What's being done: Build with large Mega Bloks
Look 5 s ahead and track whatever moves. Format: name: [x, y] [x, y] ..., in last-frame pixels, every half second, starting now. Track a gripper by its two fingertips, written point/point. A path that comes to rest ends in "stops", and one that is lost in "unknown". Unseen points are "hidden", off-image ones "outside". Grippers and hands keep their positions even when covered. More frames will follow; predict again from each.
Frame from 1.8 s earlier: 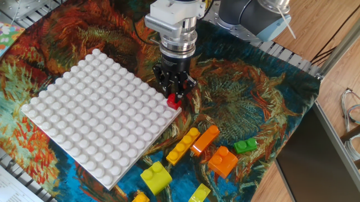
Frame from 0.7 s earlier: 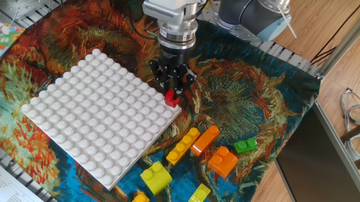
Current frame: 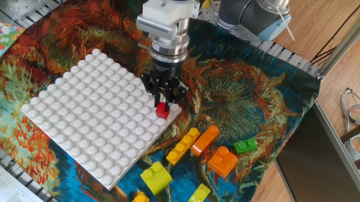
small red block: [163, 111] [162, 116] [160, 118] [158, 119] [158, 119] [159, 118] [158, 120] [156, 122] stops
gripper: [164, 108]/[163, 107] [163, 113]/[162, 112] [160, 115]/[160, 115] [160, 116]/[159, 115] [159, 115]/[159, 115] [161, 115]/[160, 115] [160, 116]/[160, 115] [158, 119]/[157, 119] stops

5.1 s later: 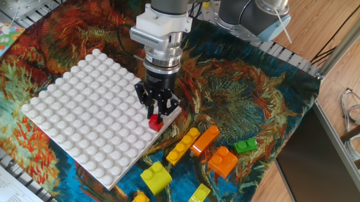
gripper: [156, 119]/[156, 119] [157, 121]/[157, 121] [155, 121]/[154, 121] [153, 121]/[152, 120] [153, 120]/[153, 120] [154, 122]/[153, 122] [153, 122]/[152, 122] [153, 124]/[152, 124] [159, 128]/[145, 119] [161, 128]/[145, 120] [159, 119]/[148, 114]

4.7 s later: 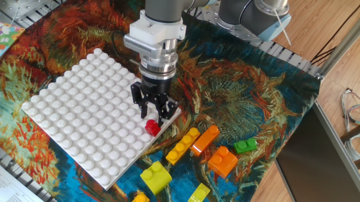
gripper: [161, 125]/[146, 117] [157, 112]/[155, 111] [168, 103]/[168, 103] [173, 100]/[172, 100] [171, 102]/[171, 102] [170, 101]/[170, 101] [169, 100]/[168, 100] [164, 103]/[163, 103] [159, 112]/[159, 112] [158, 114]/[158, 114] [154, 119]/[153, 119]

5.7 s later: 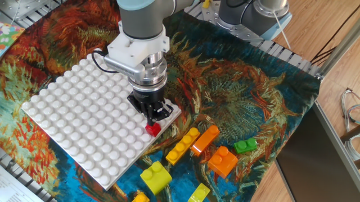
gripper: [153, 123]/[153, 123] [155, 125]/[154, 124] [155, 125]/[154, 125] [155, 122]/[154, 122] [154, 119]/[154, 119] [150, 124]/[150, 124] [153, 127]/[152, 126] [153, 126]/[153, 126] [153, 123]/[153, 123] [152, 113]/[151, 113] [153, 112]/[147, 108]

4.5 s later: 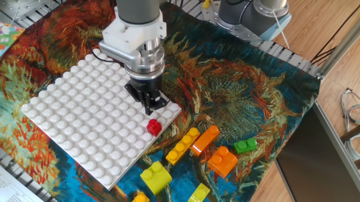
gripper: [152, 113]/[151, 113] [154, 112]/[147, 108] [172, 120]/[156, 110] [187, 122]/[172, 112] [206, 123]/[189, 112] [218, 127]/[202, 115] [216, 126]/[202, 114] [225, 125]/[210, 113] [225, 124]/[209, 112] [225, 128]/[209, 117] [227, 127]/[211, 116]

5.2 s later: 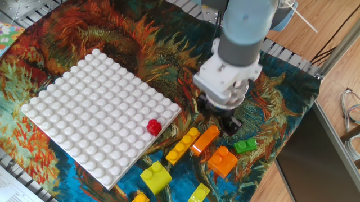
narrow curved orange block: [205, 140] [205, 140] [205, 140] [205, 140] [205, 140] [205, 141] [210, 136] [208, 135] [200, 122] [189, 111] [170, 100]
gripper: [224, 133]/[209, 121] [221, 136]/[207, 125] [221, 137]/[207, 126] [221, 137]/[208, 126] [214, 136]/[211, 134] [212, 135]/[212, 135] [218, 130]/[217, 130] [216, 129]/[216, 129] [210, 114]/[209, 114] [198, 105]/[197, 105] [179, 93]/[179, 93]

